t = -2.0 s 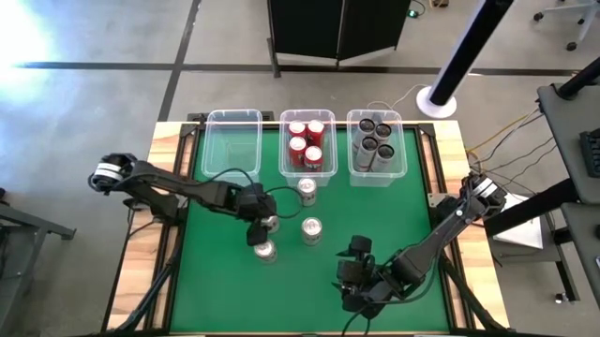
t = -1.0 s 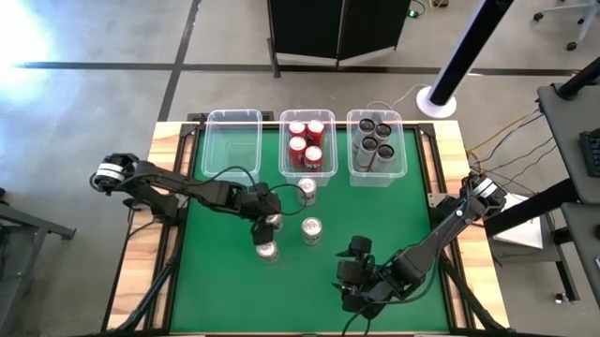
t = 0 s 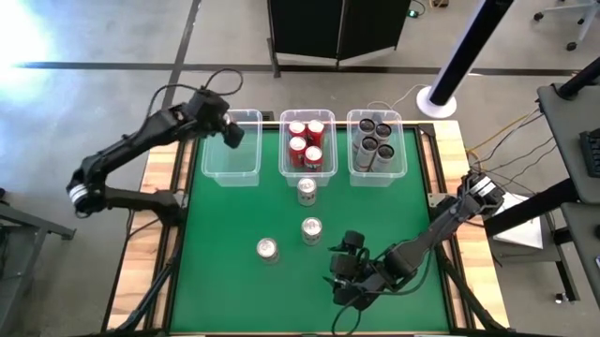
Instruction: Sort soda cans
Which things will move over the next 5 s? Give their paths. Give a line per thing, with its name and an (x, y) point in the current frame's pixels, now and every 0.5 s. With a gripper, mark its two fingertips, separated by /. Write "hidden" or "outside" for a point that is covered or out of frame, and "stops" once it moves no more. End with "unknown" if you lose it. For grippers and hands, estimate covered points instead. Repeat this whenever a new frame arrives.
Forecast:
silver soda can: (225, 124) (233, 133) (235, 139) stops
silver soda can: (267, 251) (267, 251) (267, 251) (267, 251) (267, 251) (267, 251) (267, 251) (267, 251) (270, 251) hidden (255, 197)
left gripper: (223, 119)/(233, 134) (232, 126)/(243, 141) (232, 132)/(244, 147) (228, 128)/(244, 149) (237, 136)/(252, 160) (255, 152)/(266, 177) (262, 228)/(260, 257) (270, 235)/(267, 264) (275, 239)/(270, 265) (276, 243)/(270, 263) (263, 199)/(261, 219)

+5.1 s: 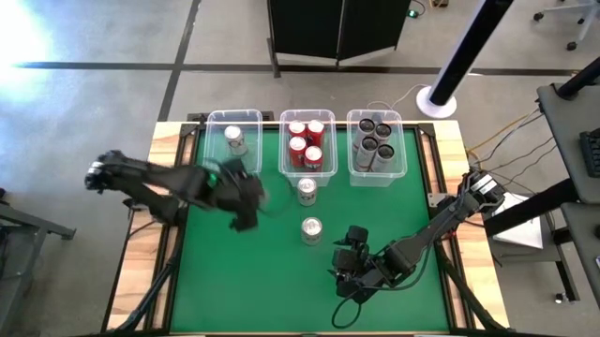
silver soda can: (255, 197) hidden hidden hidden hidden (230, 157) stops
left gripper: (260, 188)/(259, 208) (226, 138)/(232, 155) (227, 142)/(233, 159) (228, 146)/(235, 164) (227, 146)/(235, 165) (227, 146)/(235, 167) (246, 149)/(259, 174) (277, 204)/(278, 231) (295, 218)/(295, 244) (304, 218)/(304, 243) (305, 217)/(302, 242)
right gripper: (333, 242)/(328, 271) (333, 242)/(328, 271) (333, 243)/(328, 271) (333, 243)/(328, 271) (333, 243)/(328, 271) (333, 243)/(328, 271) (334, 236)/(327, 264) (325, 239)/(321, 265) (320, 237)/(318, 263) (317, 234)/(315, 260) (314, 233)/(312, 258)

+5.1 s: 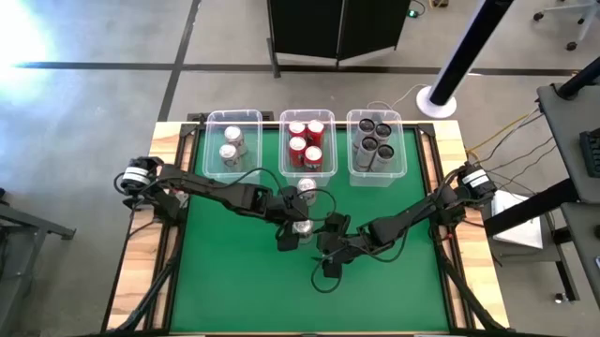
silver soda can: (303, 230) (303, 229) (304, 227) hidden hidden hidden hidden (242, 155) (243, 158) stops
left gripper: (306, 216)/(302, 242) (307, 220)/(302, 239) (307, 220)/(303, 238) (272, 175)/(273, 193) (242, 138)/(248, 155) (239, 135)/(247, 152) (240, 142)/(247, 159) (239, 148)/(247, 165) (241, 150)/(248, 167) (239, 147)/(250, 169) (246, 147)/(258, 171)

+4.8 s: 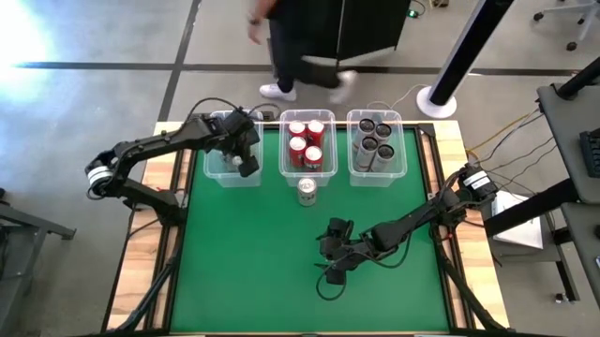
silver soda can: (307, 192) (307, 192) (307, 192) (307, 192) (307, 192) (303, 194) (300, 198) (300, 198) (297, 204) (277, 197) (240, 130)
left gripper: (237, 143)/(250, 167) (260, 152)/(270, 177) (285, 191)/(288, 214) (296, 190)/(299, 213) (300, 188)/(301, 210) (300, 187)/(299, 208) (301, 189)/(299, 209) (301, 191)/(299, 209) (299, 195)/(297, 215) (277, 188)/(276, 208) (238, 123)/(247, 140)
right gripper: (316, 238)/(314, 264) (333, 218)/(326, 243) (323, 199)/(316, 223) (317, 200)/(311, 223) (315, 194)/(309, 216) (315, 193)/(309, 216) (311, 199)/(307, 222) (310, 199)/(307, 223) (313, 201)/(308, 224) (325, 213)/(322, 238) (326, 220)/(323, 245)

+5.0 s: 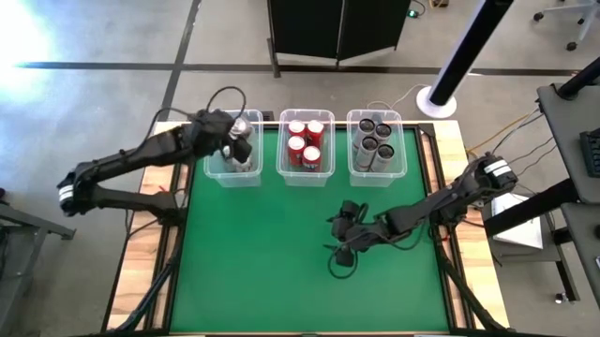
silver soda can: (240, 130) (246, 132) (247, 137) (245, 140) stops
left gripper: (238, 123)/(247, 140) (243, 124)/(252, 141) (244, 130)/(253, 146) (241, 132)/(252, 148) (242, 133)/(254, 151) (252, 147)/(260, 168) (265, 164)/(267, 187) (272, 177)/(271, 202) (272, 177)/(272, 201) (263, 171)/(263, 183) (255, 174)/(255, 176)
right gripper: (326, 220)/(323, 245) (326, 224)/(322, 249) (327, 225)/(324, 250) (328, 227)/(324, 252) (328, 227)/(324, 252) (323, 219)/(321, 245) (318, 209)/(317, 236) (330, 199)/(330, 227) (363, 185)/(362, 211) (375, 180)/(375, 203) (381, 186)/(381, 199)

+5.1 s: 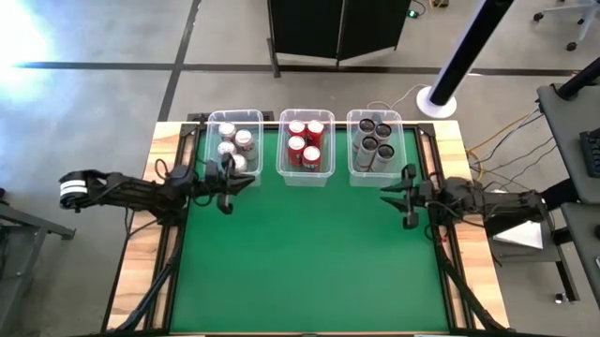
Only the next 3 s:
left gripper: (255, 177)/(255, 179) (257, 179)/(257, 181) (250, 169)/(250, 171) (246, 196)/(246, 198) (240, 204)/(240, 205) stops

